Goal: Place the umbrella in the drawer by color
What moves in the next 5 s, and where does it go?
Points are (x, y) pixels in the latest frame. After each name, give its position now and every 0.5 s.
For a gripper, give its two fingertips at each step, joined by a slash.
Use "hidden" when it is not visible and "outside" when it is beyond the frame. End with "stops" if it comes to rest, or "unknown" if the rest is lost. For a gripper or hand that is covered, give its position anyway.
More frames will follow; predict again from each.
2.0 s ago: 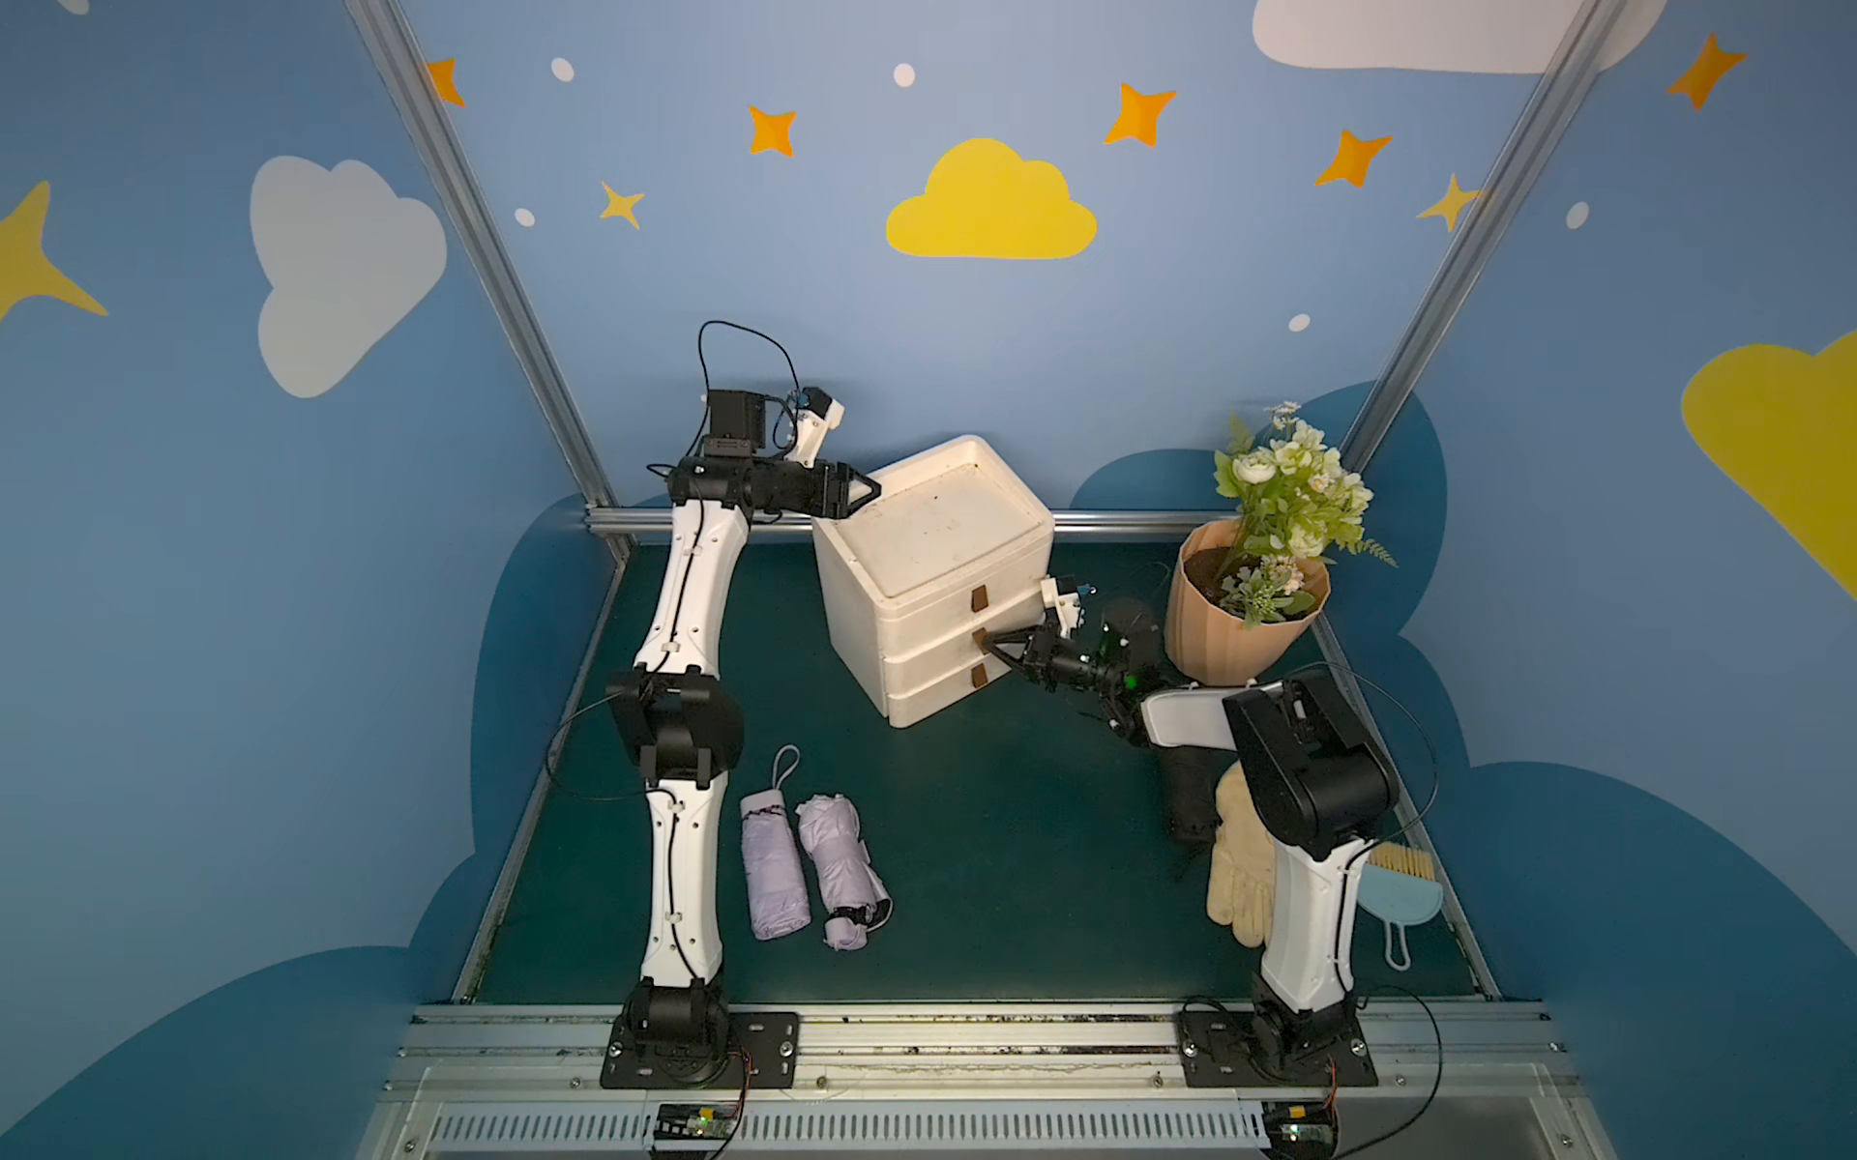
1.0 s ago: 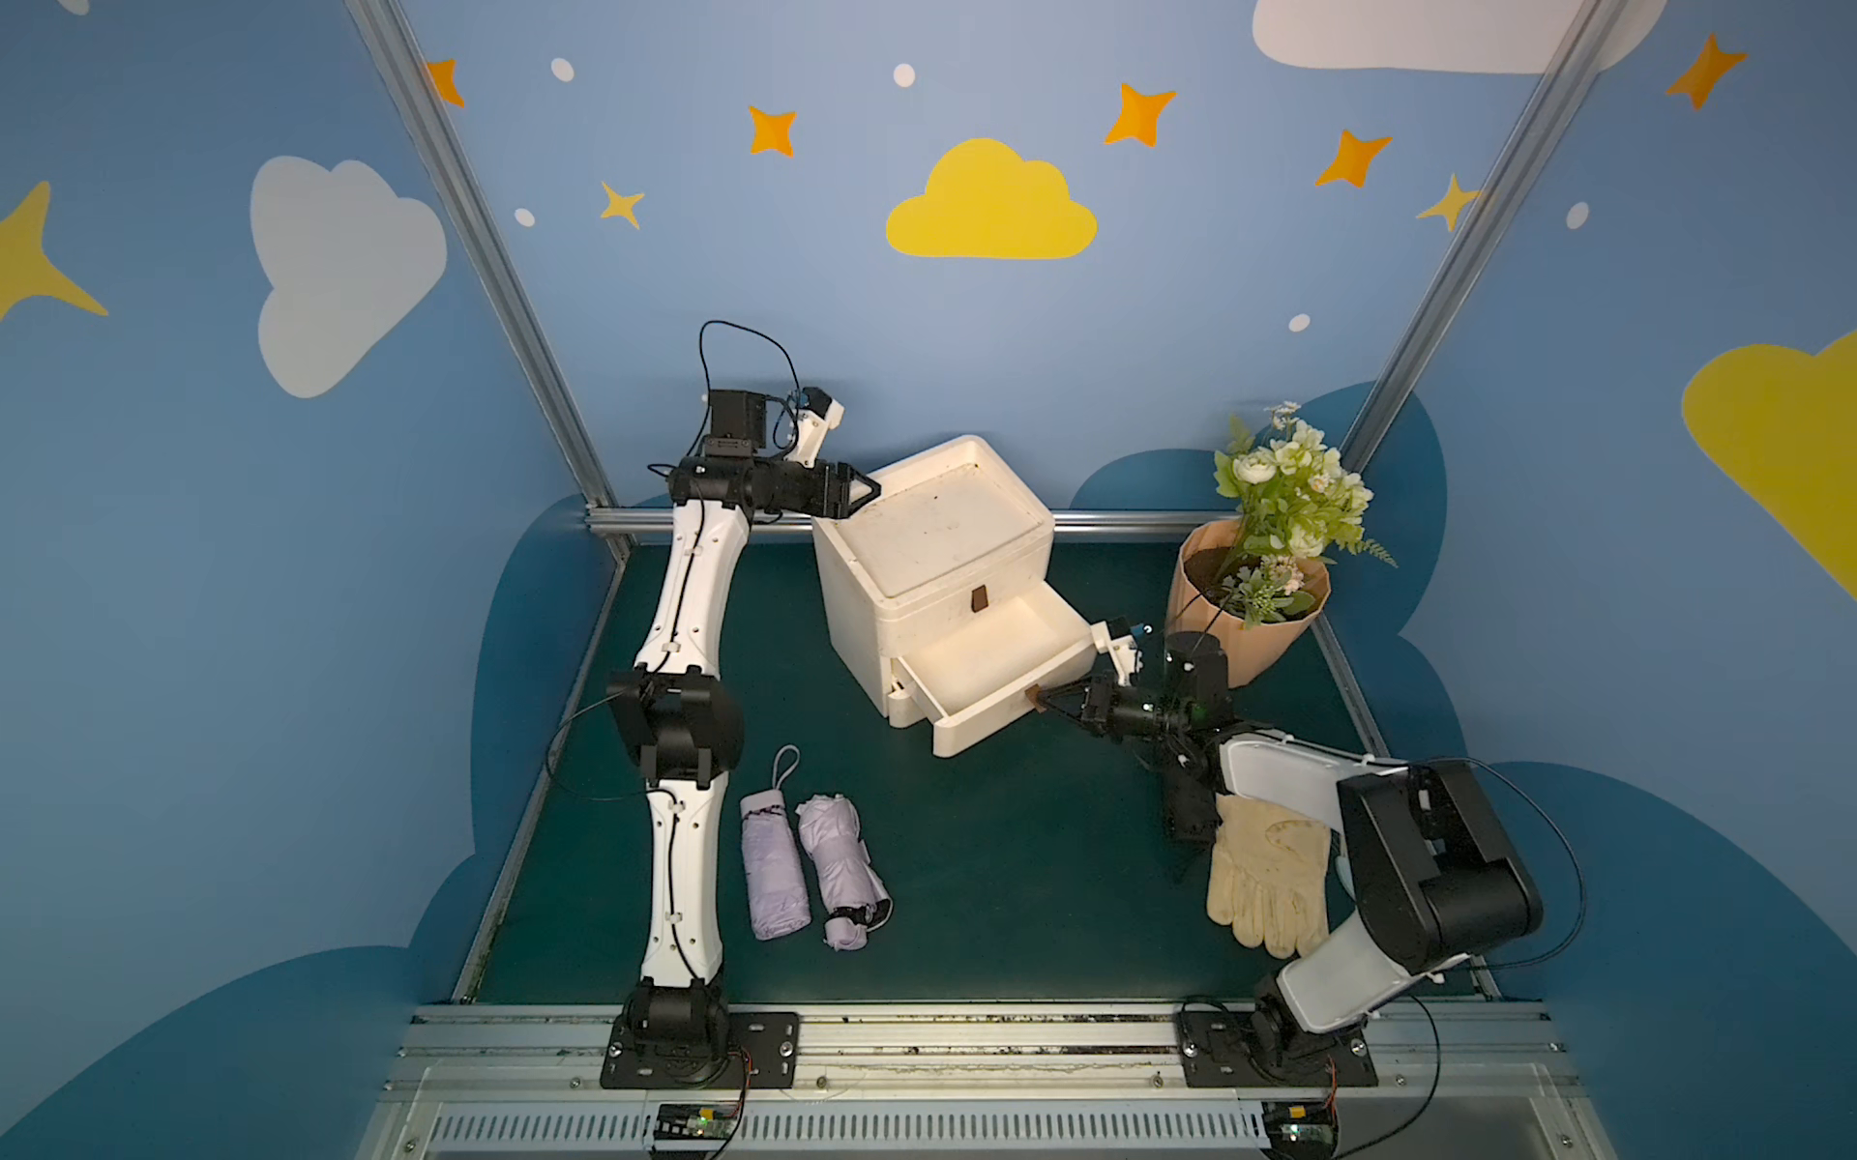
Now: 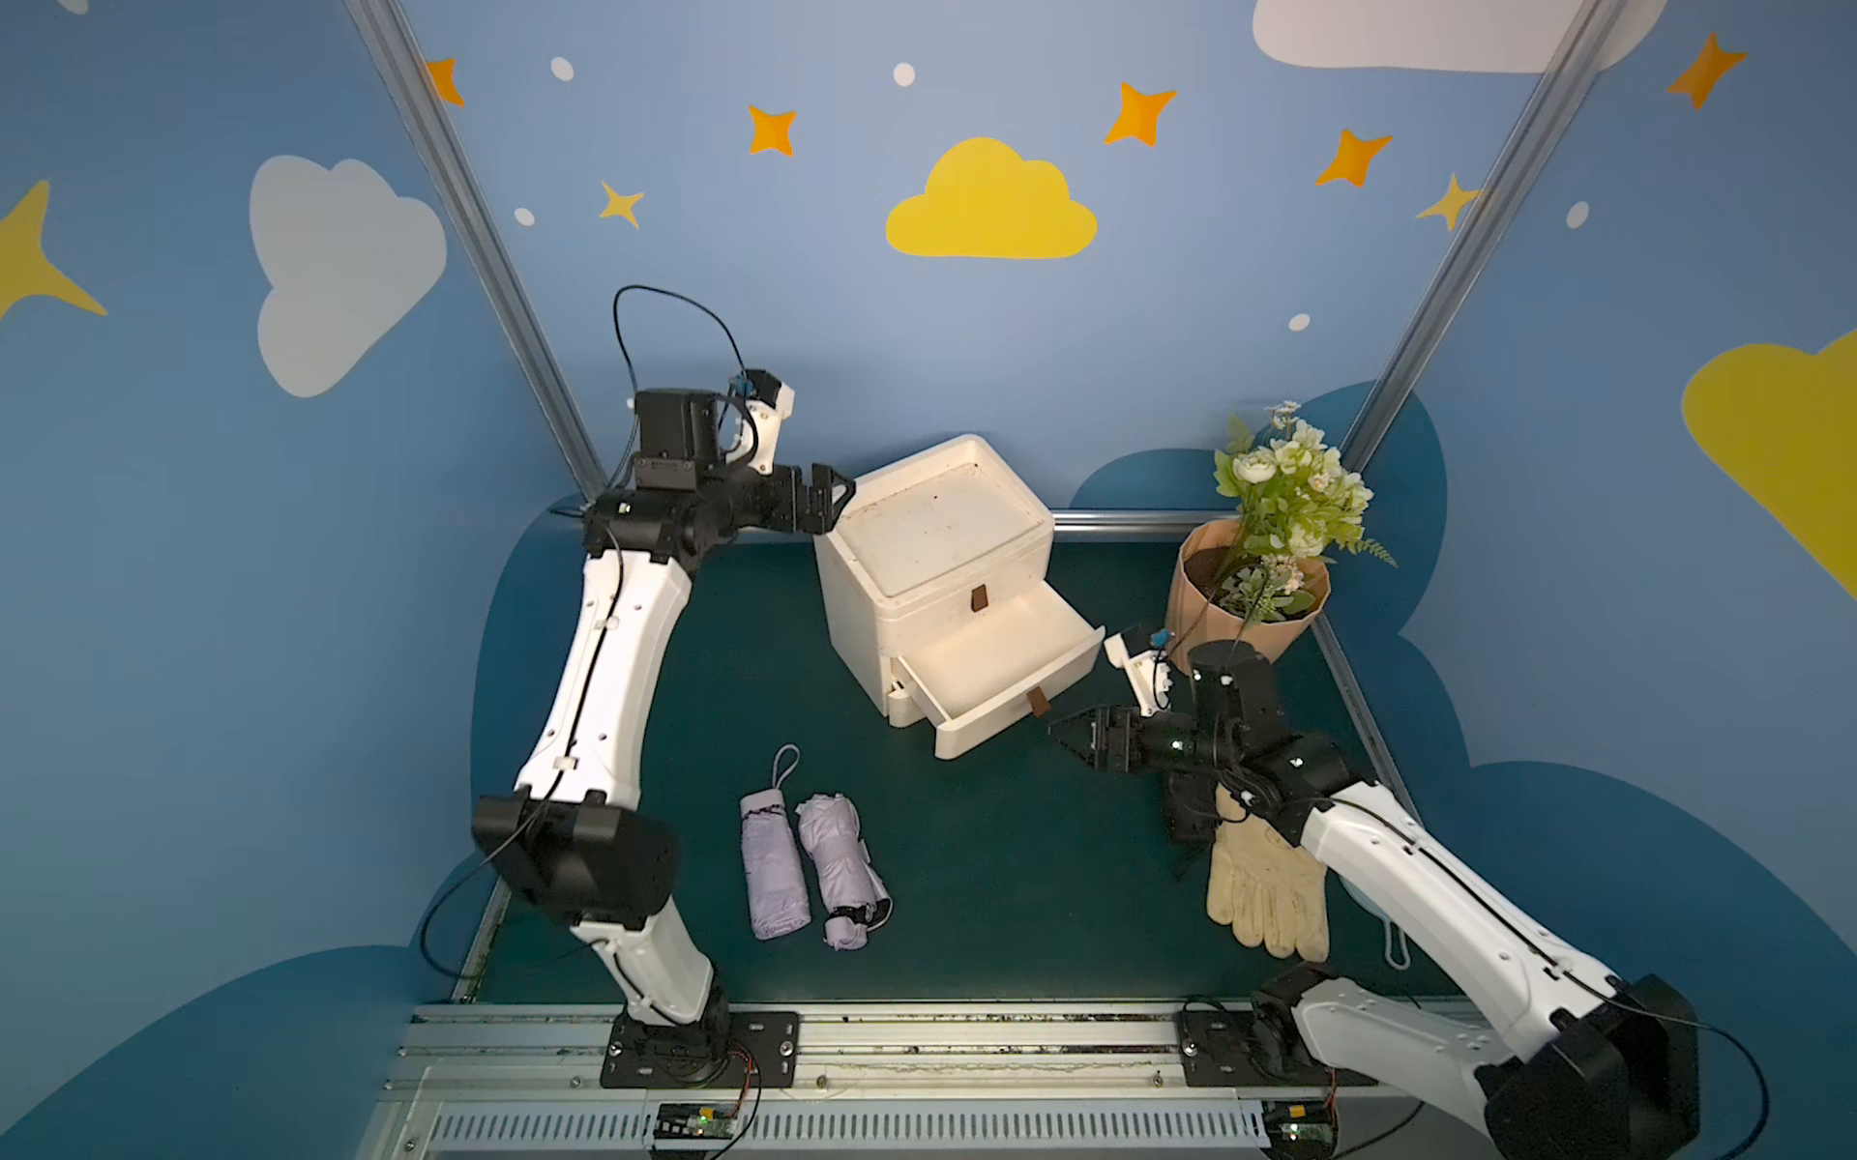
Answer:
lilac umbrella with black trim: (841, 870) (841, 870) (841, 870) (841, 870) (859, 864) (876, 853) (908, 773) (947, 717) (969, 692) (968, 693) (970, 671)
left gripper: (856, 493)/(853, 481) (786, 674)/(780, 657) (725, 760)/(709, 739) (714, 768)/(696, 745) (714, 766)/(696, 742) (720, 763)/(705, 739) (785, 724)/(778, 694) (883, 712)/(870, 681) (969, 700)/(947, 680) (986, 680)/(967, 676) (988, 662)/(973, 659)
right gripper: (1048, 734)/(1059, 722) (924, 817)/(947, 807) (835, 863)/(881, 869) (807, 867)/(868, 855) (833, 876)/(882, 853) (862, 867)/(902, 844) (901, 797)/(922, 774) (937, 745)/(954, 728) (955, 722)/(974, 707) (967, 726)/(982, 704) (1035, 719)/(1041, 683)

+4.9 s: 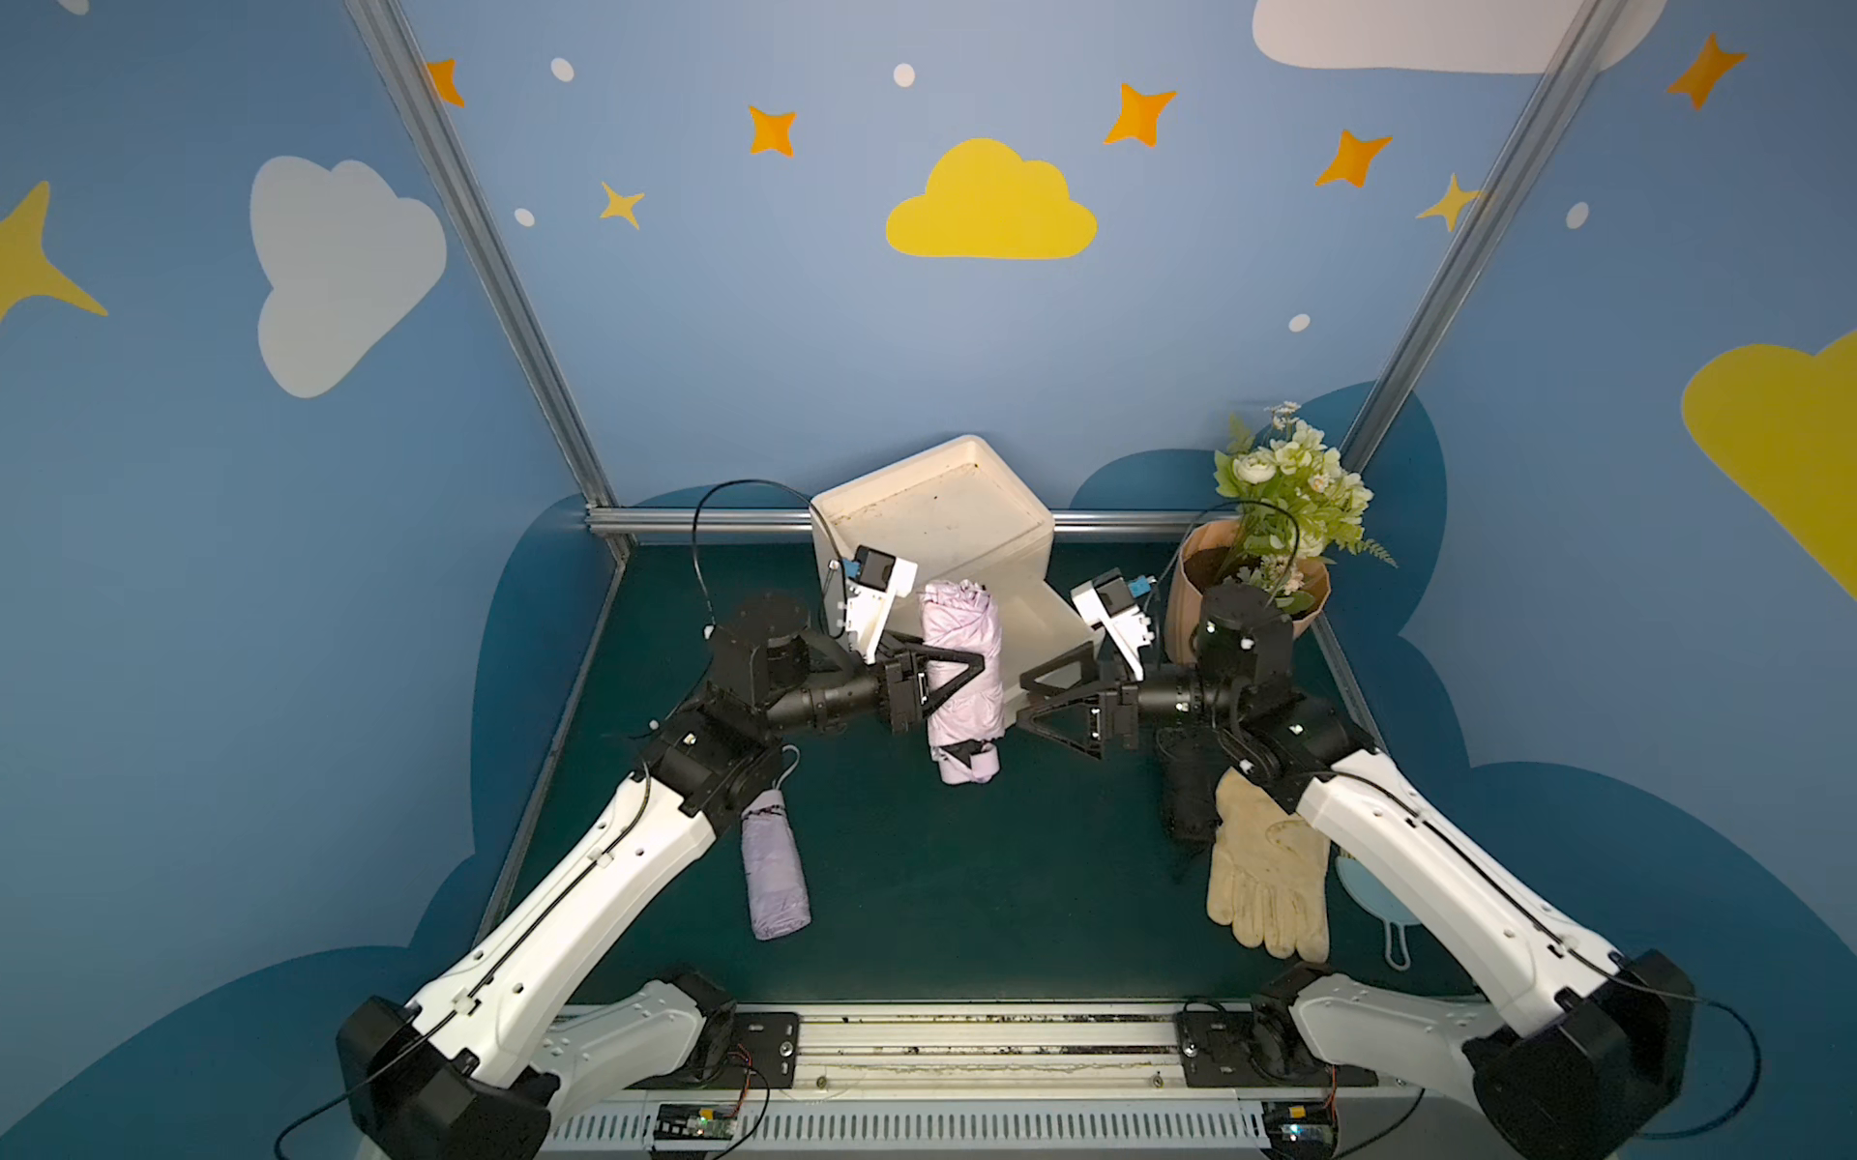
lilac umbrella with black trim: (963, 679) (998, 641) stops
left gripper: (984, 664)/(969, 664) (1007, 655)/(986, 638) (1026, 655)/(1003, 635) (1022, 658)/(1001, 638) (1016, 656)/(996, 635) (1022, 658)/(995, 637) (1032, 651)/(998, 625) (973, 665)/(935, 641) (830, 785)/(782, 779) (805, 839)/(741, 849) (815, 849)/(732, 871)
right gripper: (1018, 719)/(1021, 679) (1100, 716)/(1117, 699) (1053, 730)/(1068, 712) (1031, 696)/(1041, 689) (1030, 699)/(1039, 690) (1030, 699)/(1039, 690) (1030, 699)/(1039, 690) (1033, 709)/(1044, 695) (1091, 716)/(1107, 699) (1127, 725)/(1142, 705) (1137, 728)/(1152, 708)

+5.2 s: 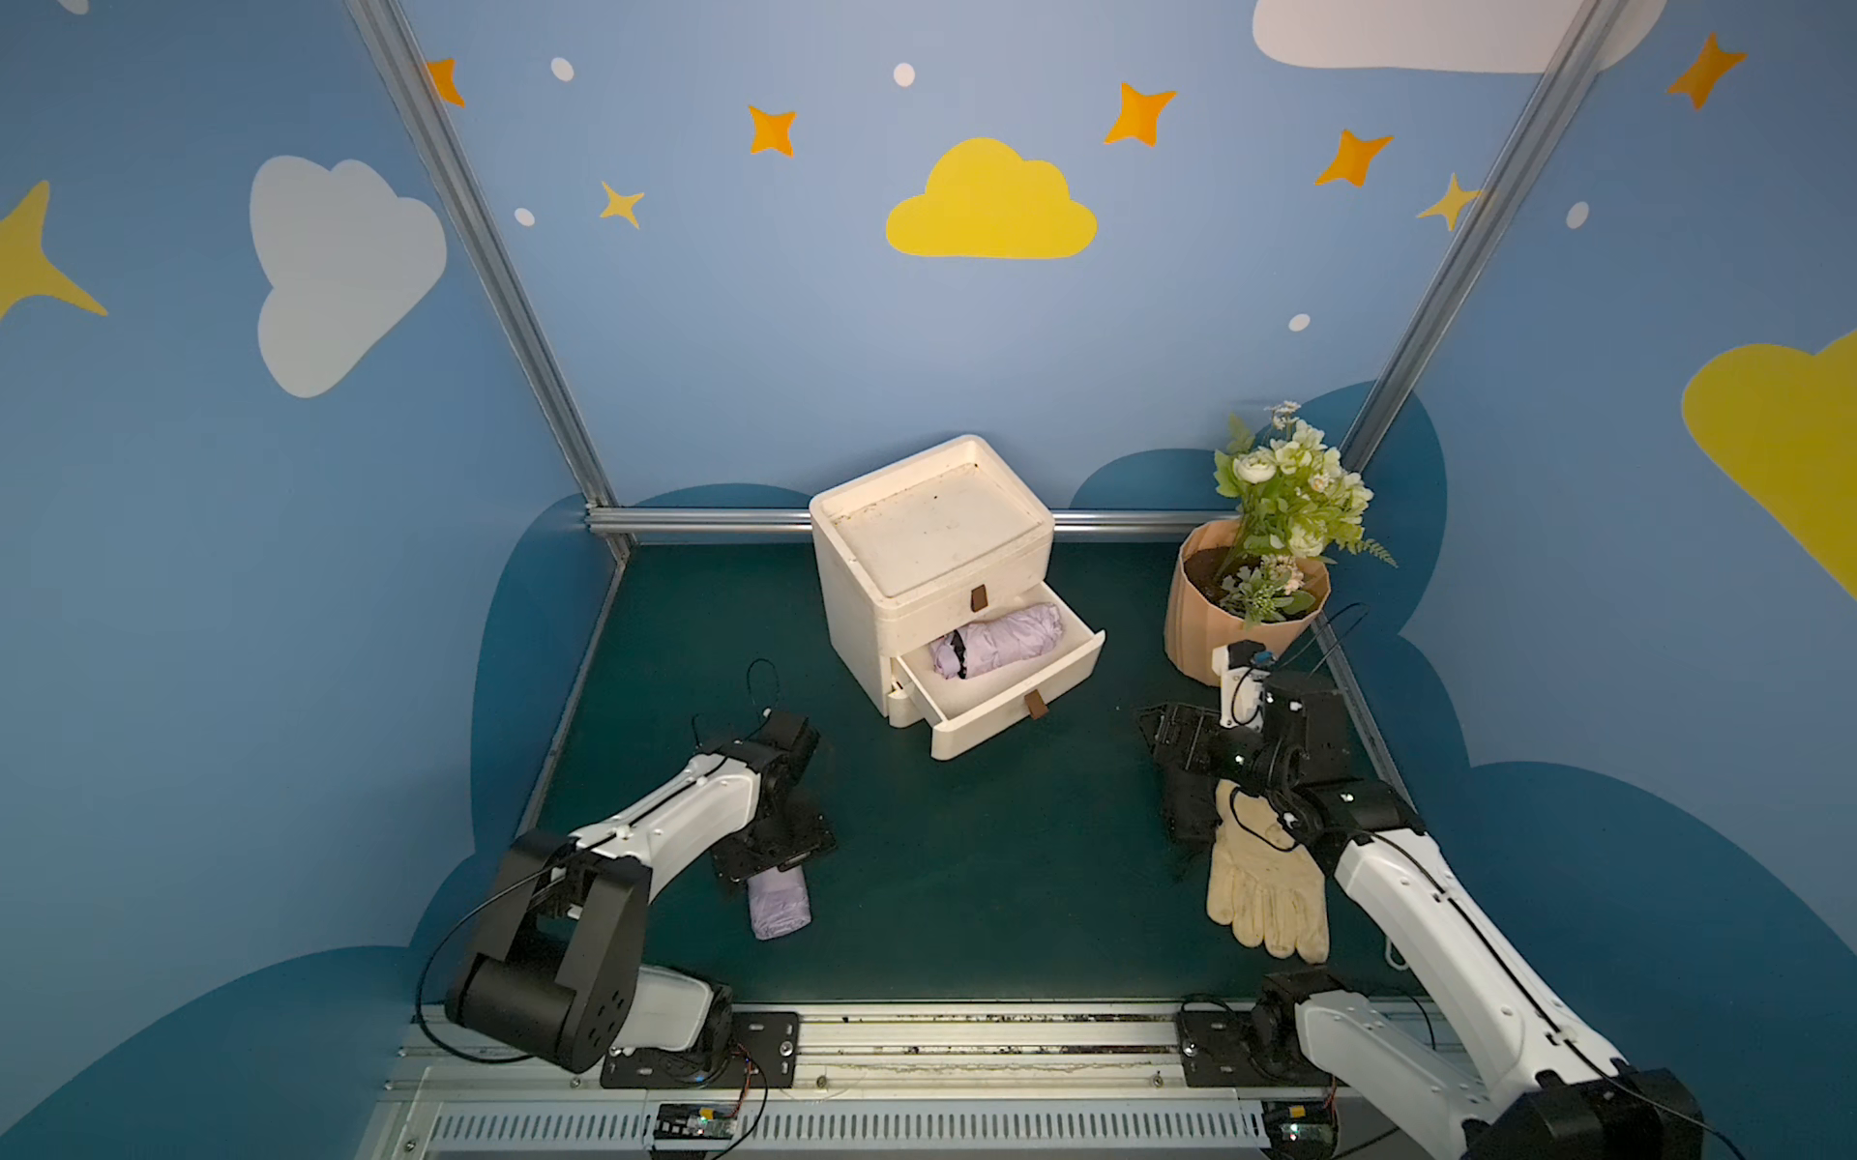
lilac umbrella in sleeve: (772, 864) (783, 855) (883, 786) (973, 726) (1001, 732) (1058, 720) (1099, 718) (1091, 726) (1063, 719) (1036, 681) (1006, 652)
left gripper: (821, 847)/(731, 873) (812, 850)/(752, 864) (909, 791)/(865, 793) (996, 741)/(967, 731) (1020, 749)/(993, 733) (1040, 743)/(995, 758) (1034, 729)/(985, 716) (1074, 767)/(1039, 726) (1083, 750)/(1050, 724) (1054, 707)/(1025, 687) (1018, 669)/(992, 649)
right gripper: (1137, 728)/(1152, 708) (1137, 728)/(1152, 708) (1077, 722)/(1091, 701) (1022, 715)/(1036, 695) (1002, 704)/(1019, 689) (1046, 688)/(1067, 682) (1087, 684)/(1107, 681) (1077, 694)/(1098, 690) (1066, 692)/(1087, 682) (1089, 693)/(1101, 672) (1069, 720)/(1083, 705)

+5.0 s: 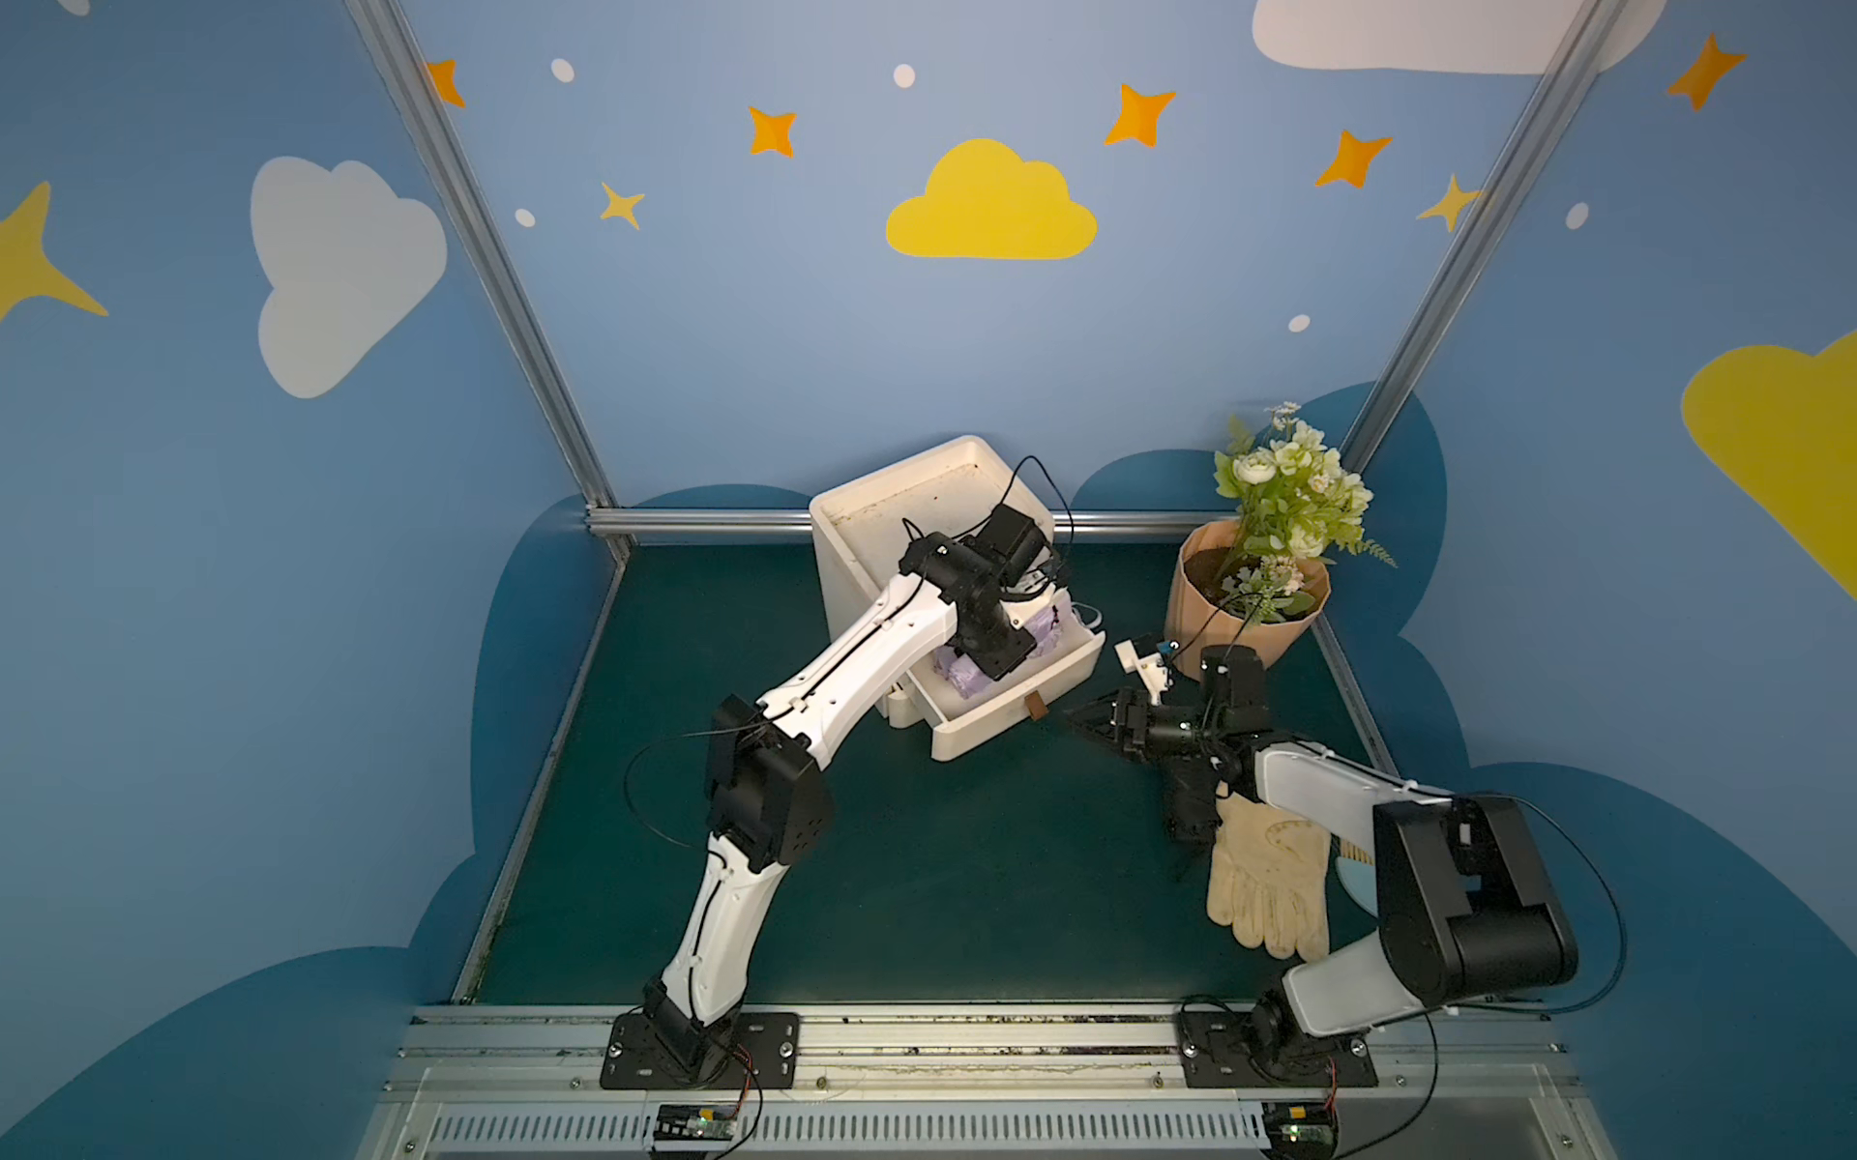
white middle drawer: (989, 664) (989, 664) (989, 664) (989, 664) (987, 664) (986, 664) (986, 664) (982, 658) (966, 635) (946, 609) (943, 600)
lilac umbrella with black trim: (995, 644) (991, 637) (987, 632) (983, 626) (981, 626) (981, 626) (981, 626) (978, 625) (966, 618) hidden hidden
lilac umbrella in sleeve: (1004, 650) (1001, 655) (998, 654) (991, 648) (987, 652) (984, 652) (984, 652) (981, 652) (972, 650) (952, 623) hidden
left gripper: (1016, 667)/(989, 647) (1010, 670)/(984, 650) (1005, 670)/(980, 650) (1002, 664)/(976, 642) (1011, 671)/(980, 646) (985, 599)/(958, 589) (908, 536)/(899, 514) (879, 522)/(882, 497) stops
right gripper: (1068, 722)/(1082, 708) (1034, 701)/(1043, 692) (1026, 700)/(1035, 691) (1024, 702)/(1032, 693) (1022, 702)/(1030, 693) (1021, 702)/(1030, 693) (1021, 702)/(1030, 693) (1017, 696)/(1026, 688) (1001, 673)/(1010, 667) (981, 644)/(989, 638) (994, 646)/(1003, 638)

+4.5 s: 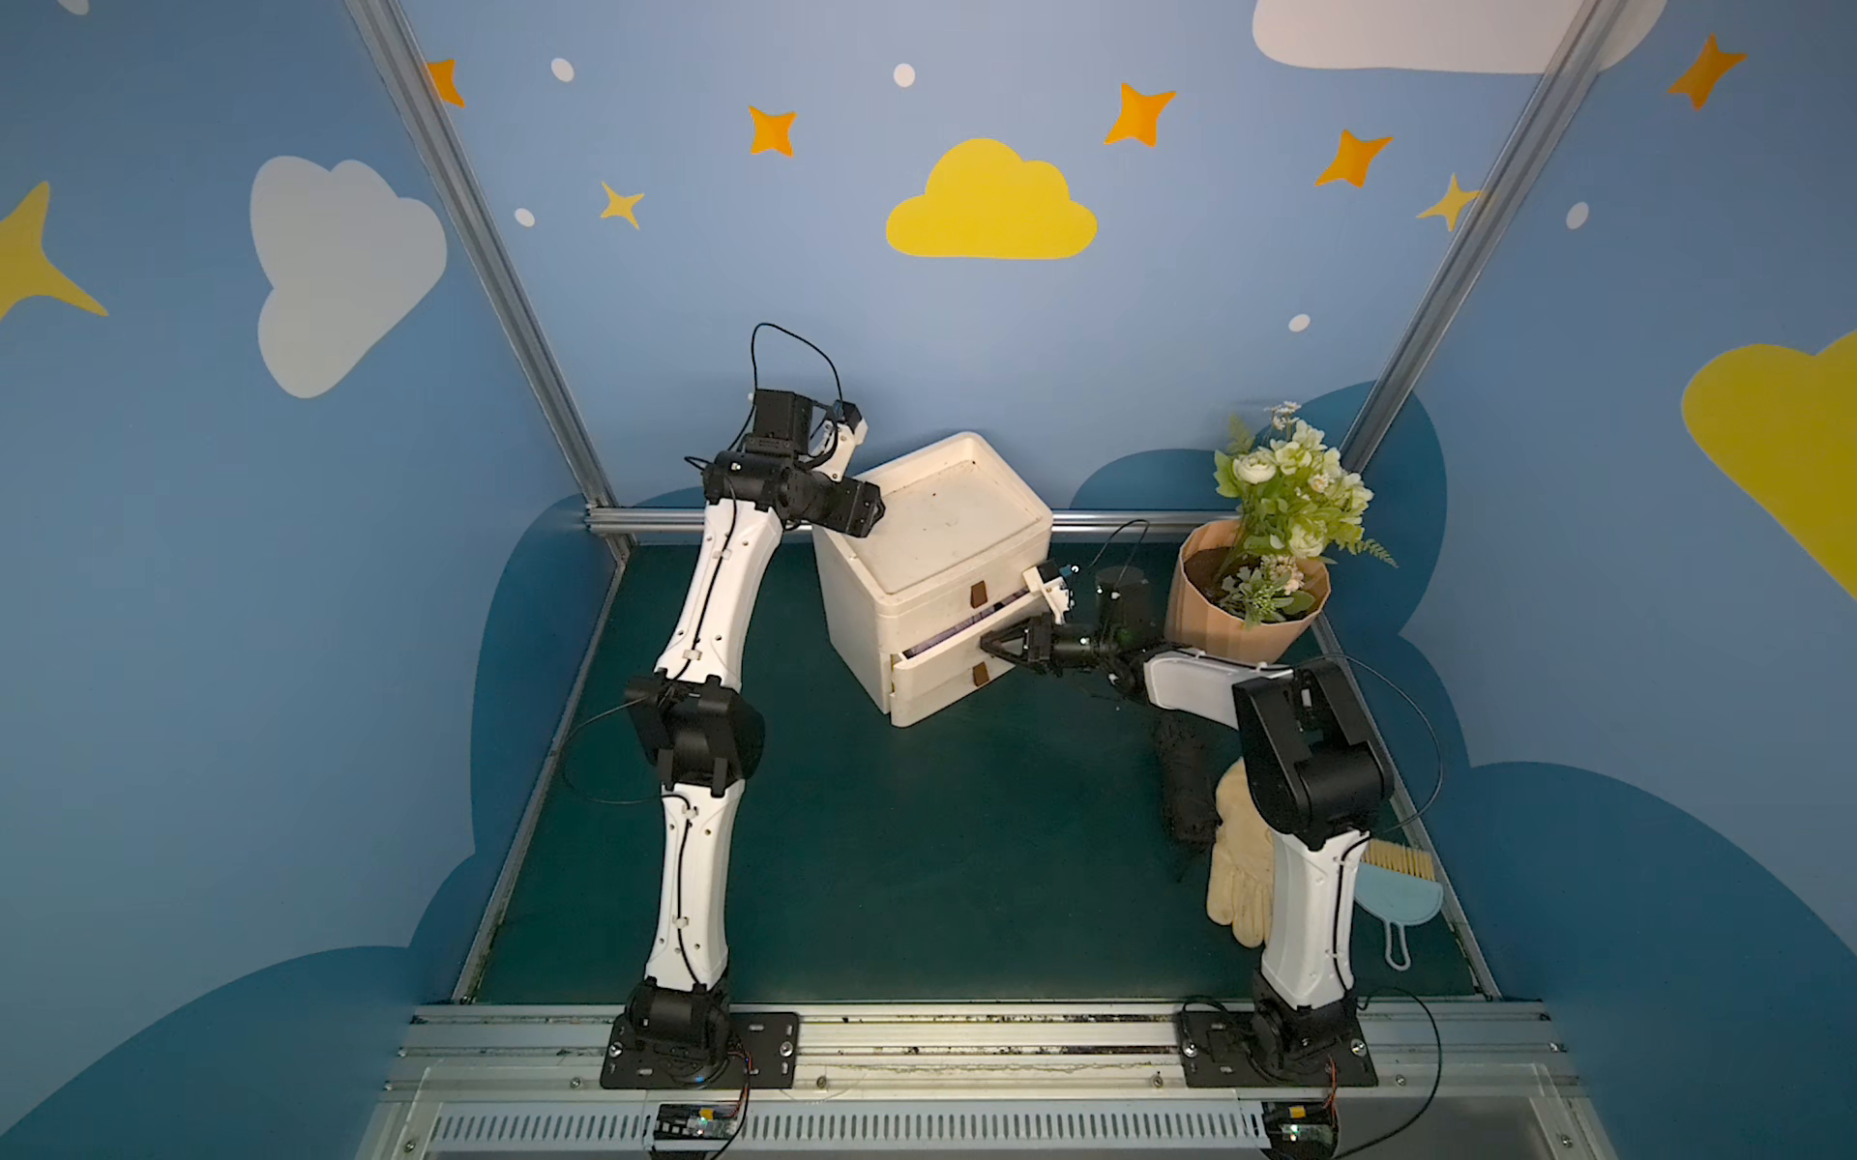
white bottom drawer: (940, 641) (943, 638) (945, 636) (946, 635) (946, 635) (946, 635) (946, 635) (948, 637) (954, 643) (981, 671) (984, 676)
right gripper: (981, 644)/(989, 638) (994, 646)/(1003, 638) (1007, 649)/(1016, 638) (991, 661)/(1005, 647) (980, 659)/(996, 647) (983, 668)/(995, 656) (984, 669)/(993, 659) (985, 669)/(991, 663) (992, 675)/(998, 669) (1029, 700)/(1036, 692) (1069, 706)/(1084, 691)

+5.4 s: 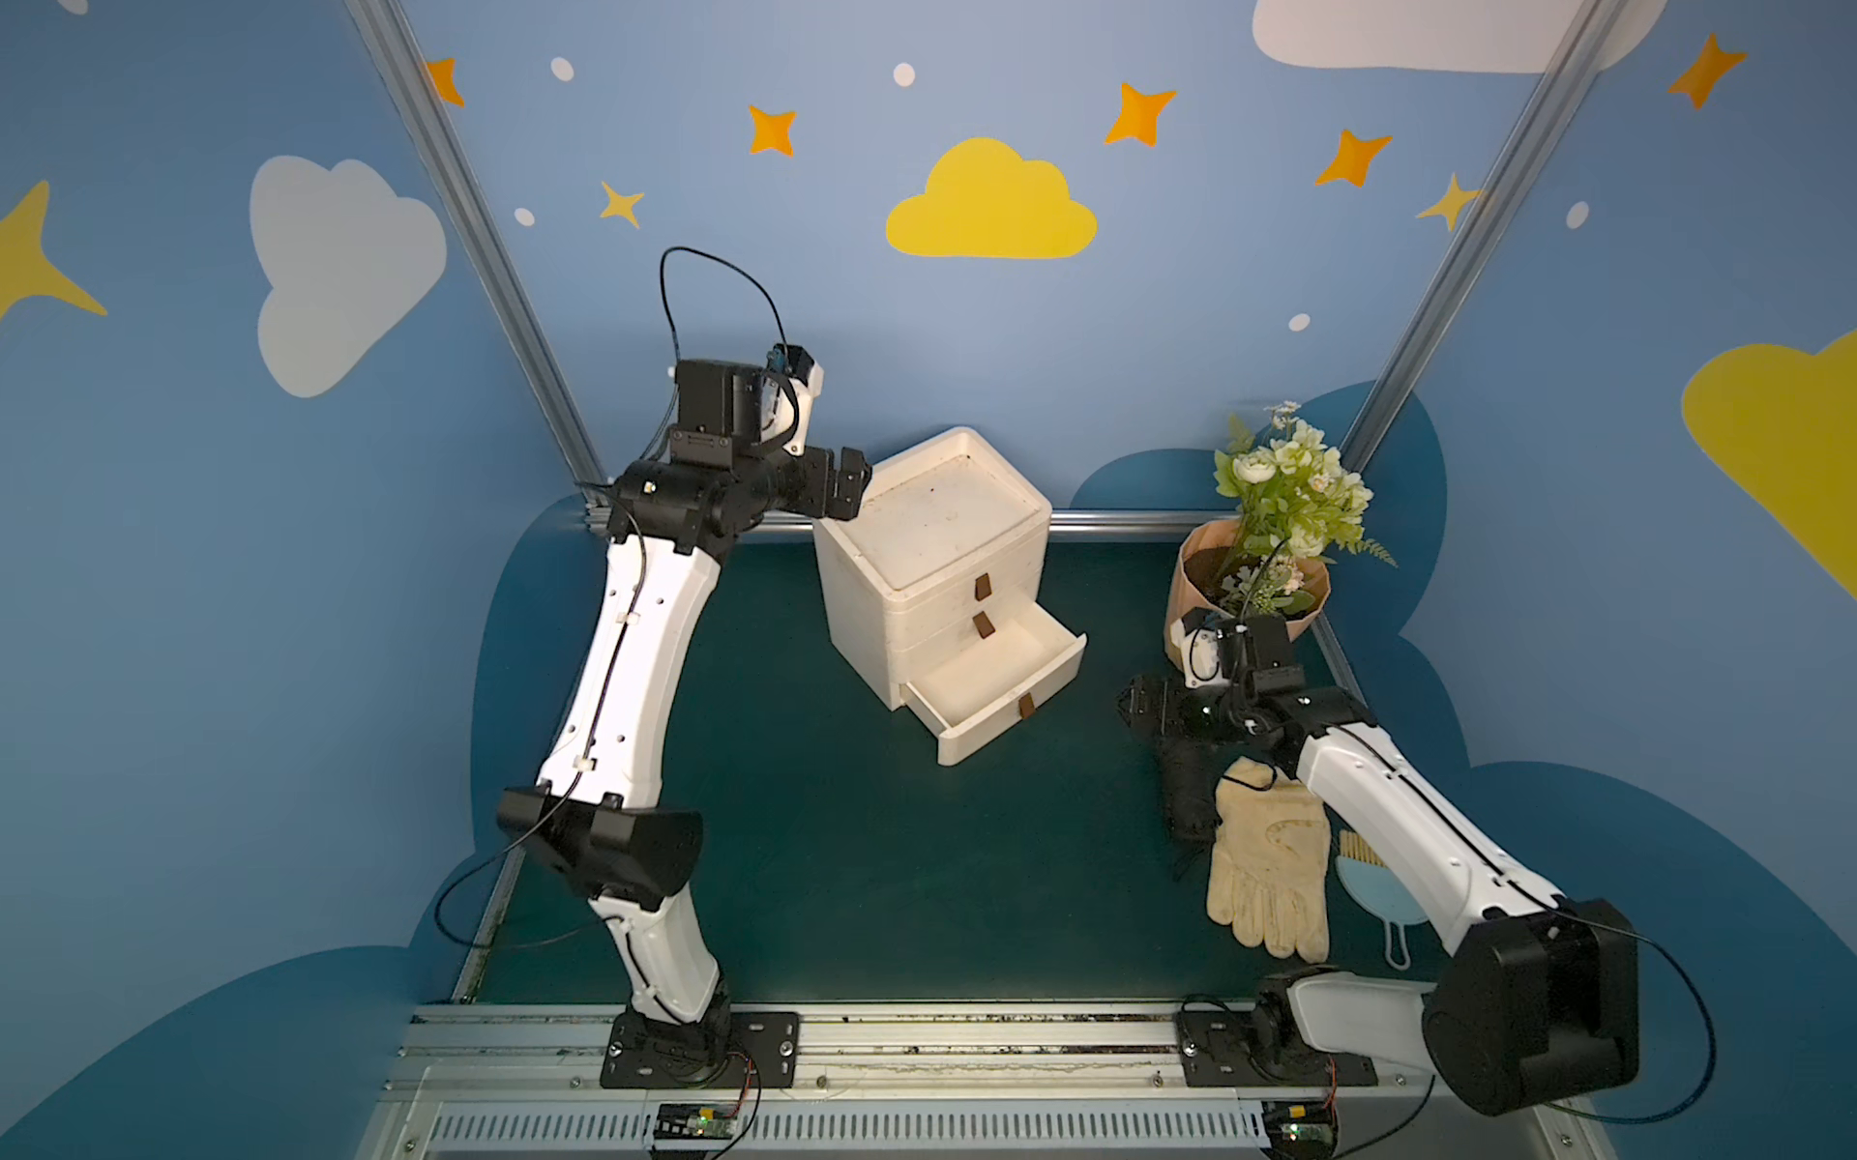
black folded umbrella: (1187, 783) (1187, 783) (1181, 780) (1138, 750) (1069, 705) (1049, 707) (1045, 710) (1012, 651) (1012, 643) (1011, 652) (1008, 661)
left gripper: (868, 487)/(871, 464) (878, 607)/(881, 581) (874, 634)/(877, 613) (906, 657)/(914, 634) (1027, 694)/(1001, 681) (1063, 685)/(1037, 676) (1062, 682)/(1044, 681) (1024, 652)/(1004, 635) (1029, 646)/(1009, 626) (1033, 653)/(1013, 633) (1033, 663)/(1011, 641)
right gripper: (1120, 710)/(1146, 693) (1145, 773)/(1203, 775) (1157, 783)/(1207, 780) (1117, 761)/(1156, 750) (1049, 716)/(1068, 702) (1034, 719)/(1054, 707) (1041, 730)/(1059, 699) (1085, 731)/(1105, 712) (1084, 737)/(1105, 719) stops

